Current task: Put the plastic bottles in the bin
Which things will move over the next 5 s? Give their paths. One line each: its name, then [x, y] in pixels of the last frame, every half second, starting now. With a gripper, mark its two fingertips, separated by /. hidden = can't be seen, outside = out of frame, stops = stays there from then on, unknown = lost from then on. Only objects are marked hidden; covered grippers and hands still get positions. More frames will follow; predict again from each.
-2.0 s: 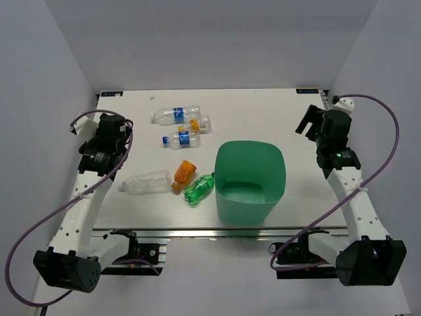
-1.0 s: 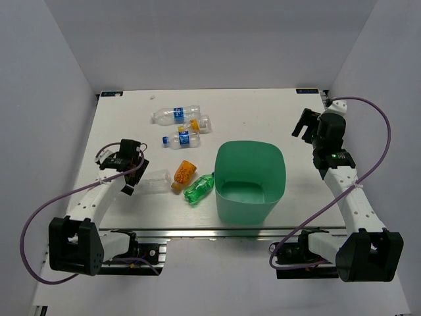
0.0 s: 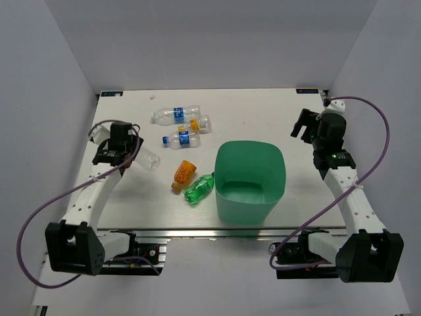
clear unlabelled bottle: [137, 152] [209, 112] [241, 142] [246, 187] [247, 192] stops
orange bottle: [184, 176] [184, 176] [184, 176] [184, 176] [184, 176] [182, 178] [180, 180] [179, 183] [175, 151] [213, 172] [231, 179]
robot's left gripper: [130, 156]/[138, 142] [202, 105]/[217, 102] [244, 135]/[258, 142] [238, 133]/[258, 142] [171, 127]/[193, 123] [173, 158]/[193, 158] [175, 169]/[194, 170] [173, 175]/[189, 174] [167, 146]/[183, 144] [233, 117]/[250, 125] [232, 128]/[253, 139]

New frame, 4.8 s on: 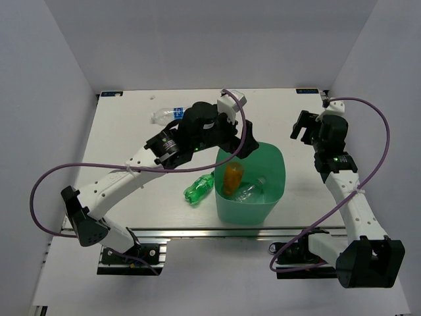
green bottle: [199, 188] [199, 188] [199, 188] [199, 189] [195, 162] [214, 135] [246, 143] [245, 180] [242, 196] stops
robot's left gripper: [238, 131]/[258, 143] [181, 118]/[204, 119] [183, 164]/[202, 166] [194, 182]/[211, 186] [190, 173]/[204, 175] [201, 106]/[217, 109] [251, 140]/[261, 152] [242, 137]/[259, 153] [174, 100]/[198, 95] [168, 134]/[181, 119] [170, 147]/[179, 131]
robot's right gripper: [295, 125]/[317, 129] [294, 127]/[316, 131] [292, 129]/[313, 133] [291, 131]/[313, 135] [291, 132]/[312, 135] [285, 133]/[306, 135] [274, 132]/[293, 131] [275, 133]/[294, 131] [277, 130]/[297, 130] [282, 125]/[302, 126] [282, 126]/[302, 127]

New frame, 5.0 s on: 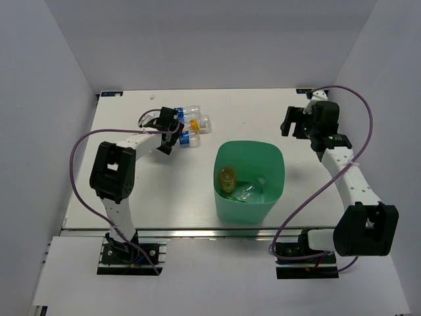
blue-capped Pepsi bottle: [182, 140] [180, 133] [216, 132] [247, 165] [252, 191] stops
small yellow-capped clear bottle: [196, 126] [196, 126] hidden hidden hidden [196, 126] [196, 126] [196, 127] [194, 131] [198, 106] [228, 121]
robot's left gripper: [170, 147]/[179, 131] [171, 149]/[178, 137] [200, 101]/[212, 96] [244, 131]/[255, 141] [227, 113]/[246, 122] [175, 109]/[190, 95] [181, 125]/[187, 107] [188, 134]/[193, 116] [189, 132]/[193, 121] [183, 111]/[191, 100] [243, 112]/[253, 119]

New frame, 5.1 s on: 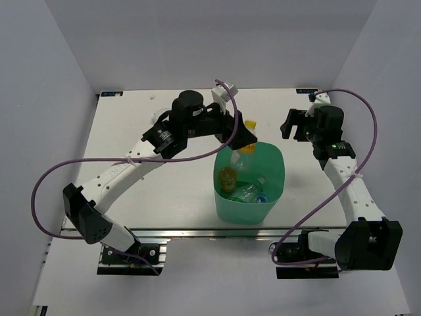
small yellow-capped clear bottle: [245, 146] [249, 183] [246, 184] [246, 184] [246, 184] [246, 184] [246, 184] [247, 184] stops
tall blue-labelled water bottle: [177, 115] [177, 115] [177, 115] [176, 112] [173, 113] [174, 109] [244, 99] [249, 143] [253, 174] [253, 178] [253, 178]
robot's left gripper: [243, 126]/[257, 138] [206, 88]/[227, 89] [169, 117]/[181, 103] [171, 119]/[178, 102] [172, 116]/[175, 107] [171, 112]/[177, 103] [247, 102]/[256, 104] [251, 144]/[259, 151] [245, 143]/[258, 155] [233, 97]/[254, 106] [184, 87]/[204, 84]
robot's right gripper: [282, 127]/[302, 127] [281, 127]/[302, 127] [285, 128]/[306, 130] [292, 132]/[314, 135] [294, 133]/[316, 136] [292, 133]/[314, 135] [289, 130]/[310, 134] [281, 123]/[299, 128] [274, 120]/[292, 124] [274, 121]/[291, 125] [274, 125]/[291, 128]

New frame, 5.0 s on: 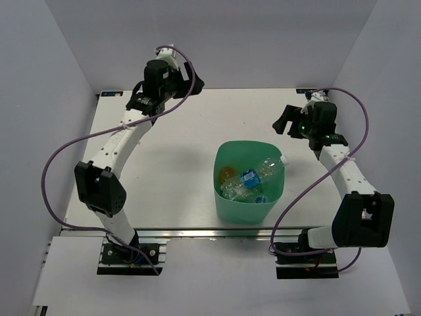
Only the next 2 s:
robot's left gripper: [184, 87]/[204, 84] [194, 141]/[211, 139] [197, 132]/[213, 131] stops
robot's right gripper: [274, 125]/[291, 128] [271, 131]/[288, 132] [270, 131]/[287, 133] stops

